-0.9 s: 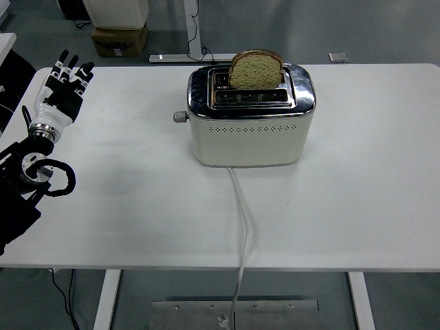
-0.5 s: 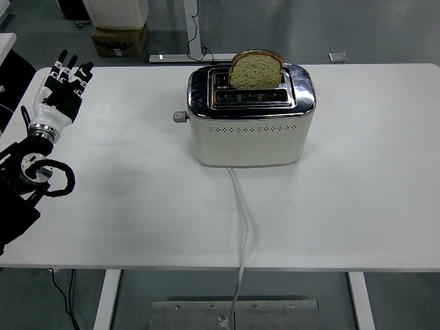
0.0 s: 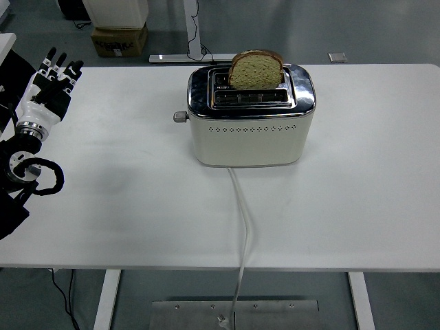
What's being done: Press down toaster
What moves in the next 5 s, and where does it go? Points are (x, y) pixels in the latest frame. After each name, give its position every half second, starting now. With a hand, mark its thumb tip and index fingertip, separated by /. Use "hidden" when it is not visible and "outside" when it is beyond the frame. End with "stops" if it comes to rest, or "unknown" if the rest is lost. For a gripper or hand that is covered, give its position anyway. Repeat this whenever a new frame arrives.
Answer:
left robot hand: (82, 63)/(54, 48) (85, 65)/(58, 44) (85, 72)/(61, 35) (96, 95)/(81, 44) (97, 113)/(94, 58) (101, 125)/(107, 65) (109, 141)/(123, 79) (127, 158)/(147, 99) (138, 163)/(159, 105) (146, 166)/(167, 108) (151, 169)/(172, 112)

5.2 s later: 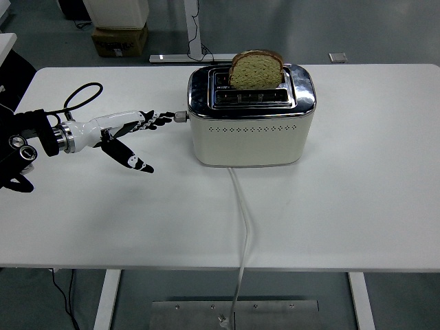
toaster lever: (180, 117) (180, 117) (181, 120) (181, 123) (182, 126) (183, 129) (183, 128) (182, 123) (180, 117) stops
slice of bread: (256, 74) (256, 74) (256, 77) (256, 81) (256, 84) (256, 88) (256, 87) (256, 82) (256, 74) stops
left robot hand: (153, 171)/(174, 114) (156, 171)/(177, 114) (160, 173)/(180, 117) (161, 175)/(181, 120) (162, 178)/(182, 123) (164, 183)/(183, 127) (163, 186)/(180, 131) (160, 188)/(175, 135) (158, 176)/(167, 124) (147, 151)/(145, 102) (133, 139)/(125, 93)

